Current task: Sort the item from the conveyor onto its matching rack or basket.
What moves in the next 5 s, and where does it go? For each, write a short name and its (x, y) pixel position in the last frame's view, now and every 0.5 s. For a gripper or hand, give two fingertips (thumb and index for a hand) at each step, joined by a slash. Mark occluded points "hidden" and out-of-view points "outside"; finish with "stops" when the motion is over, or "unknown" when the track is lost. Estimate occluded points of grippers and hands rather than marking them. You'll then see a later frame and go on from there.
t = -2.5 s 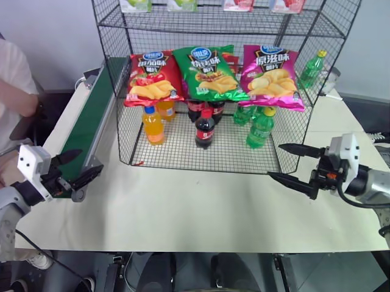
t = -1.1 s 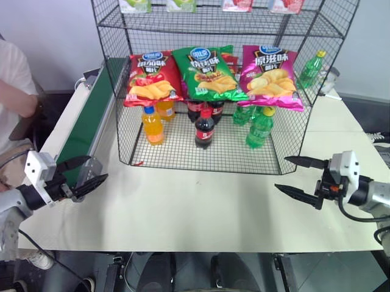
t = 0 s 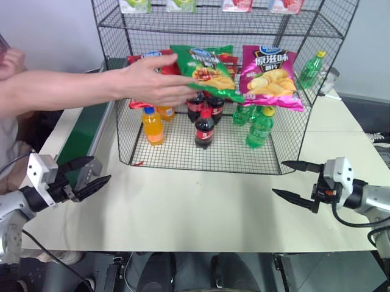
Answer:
green chip bag: (207, 73) (87, 65) (25, 58) (57, 50) (94, 40) (107, 69) (103, 79) (97, 92) (90, 105) (83, 119) (74, 135)
left gripper: (94, 157)/(112, 175) (93, 154)/(111, 171) (91, 156)/(110, 172) (91, 158)/(110, 174) (91, 156)/(110, 173) (91, 158)/(110, 175) (82, 154)/(105, 171) (60, 157)/(87, 175) (40, 171)/(65, 190) (26, 183)/(49, 203) (25, 179)/(48, 197)
right gripper: (281, 162)/(272, 189) (277, 159)/(268, 186) (272, 157)/(264, 183) (268, 156)/(260, 182) (267, 155)/(258, 181) (266, 153)/(257, 179) (241, 155)/(237, 186) (222, 155)/(221, 188) (214, 156)/(213, 188) (207, 157)/(206, 188) (207, 158)/(206, 190)
hand on the left: (9, 52)/(5, 57) outside (48, 63)/(59, 73) (56, 68)/(65, 77) (60, 58)/(82, 64) (54, 54)/(68, 57) outside outside outside outside outside
hand on the right: (177, 57)/(198, 81) (70, 39)/(81, 55) (18, 29)/(24, 41) (56, 66)/(68, 74) (93, 50)/(99, 57) (106, 63)/(99, 78) (48, 108)/(51, 116) (40, 118)/(44, 124) stops

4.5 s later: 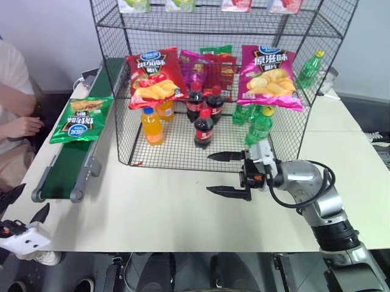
green chip bag: (83, 119) (74, 135) (65, 150) (58, 164) (57, 160) (56, 156) (82, 160) (119, 183) (158, 177) (174, 164) (176, 168)
left gripper: (26, 183)/(49, 203) (25, 179)/(48, 197) (24, 175)/(48, 191) (24, 175)/(47, 186) (35, 171)/(50, 178) (47, 167)/(53, 170) (76, 165)/(81, 167) (108, 170)/(112, 170) (135, 157)/(139, 155) (149, 144)/(153, 141) (152, 144)/(158, 142)
right gripper: (207, 157)/(206, 188) (207, 158)/(206, 190) (207, 160)/(205, 191) (207, 161)/(205, 193) (209, 158)/(206, 190) (211, 155)/(208, 186) (213, 153)/(208, 183) (211, 152)/(208, 179) (209, 162)/(210, 182) (206, 167)/(204, 189) (196, 172)/(193, 186)

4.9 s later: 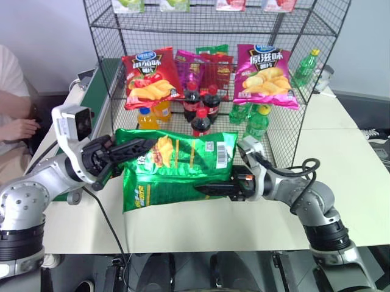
green chip bag: (175, 169) (180, 165) (191, 149) (196, 123) (206, 96) (217, 68) (214, 64) (207, 68) (202, 71) stops
left gripper: (152, 144)/(157, 141) (148, 145)/(154, 147) (127, 143)/(135, 160) (118, 137)/(133, 155) (124, 135)/(141, 152) (130, 133)/(149, 148) (132, 133)/(151, 149) (134, 134)/(153, 150) (135, 135)/(154, 151) (116, 145)/(135, 159) (104, 153)/(123, 167)
right gripper: (197, 170)/(193, 187) (195, 176)/(194, 180) (205, 157)/(205, 160) (219, 121)/(218, 126) (224, 96)/(223, 101) (229, 71)/(227, 77) (220, 61)/(214, 72) (207, 61)/(195, 80) (198, 66)/(182, 92) (240, 131)/(231, 154) (266, 162)/(260, 186)

